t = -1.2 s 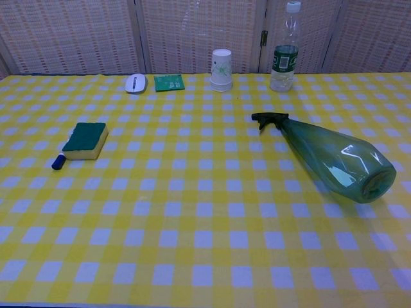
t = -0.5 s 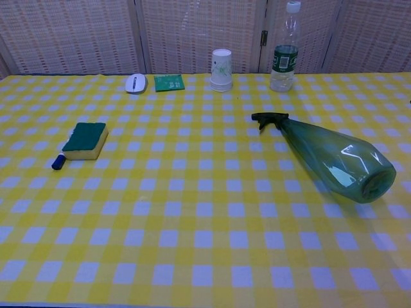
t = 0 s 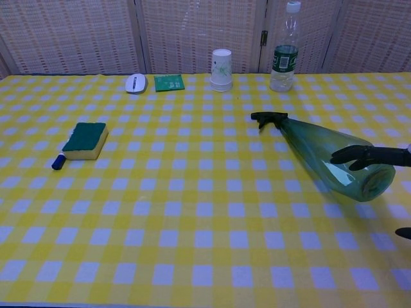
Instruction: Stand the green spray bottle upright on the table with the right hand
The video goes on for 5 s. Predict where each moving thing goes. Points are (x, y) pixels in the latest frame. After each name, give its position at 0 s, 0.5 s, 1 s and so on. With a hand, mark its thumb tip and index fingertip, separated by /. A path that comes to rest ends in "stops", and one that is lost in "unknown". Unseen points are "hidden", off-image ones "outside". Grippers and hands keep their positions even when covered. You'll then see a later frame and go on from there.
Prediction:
green spray bottle: (335, 155) (335, 111) (337, 118) (337, 119) (337, 119) (337, 119) (333, 116) (318, 99) (301, 74) (305, 97) (307, 103)
right robot hand: (396, 232)/(330, 161) (410, 215)/(374, 151) (410, 142)/(389, 89) (373, 94)/(354, 50) (328, 99)/(310, 65) (301, 122)/(286, 96) (298, 124)/(287, 105) (286, 97)/(281, 77) (279, 53)/(280, 29) (304, 72)/(305, 53) (307, 87)/(309, 61)

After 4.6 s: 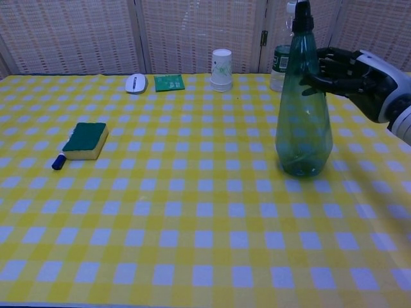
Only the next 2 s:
green spray bottle: (304, 100) (308, 104) (329, 108) (320, 106) (322, 107)
right robot hand: (302, 77)/(303, 56) (308, 89)/(311, 62) (328, 92)/(328, 39) (375, 100)/(371, 38) outside

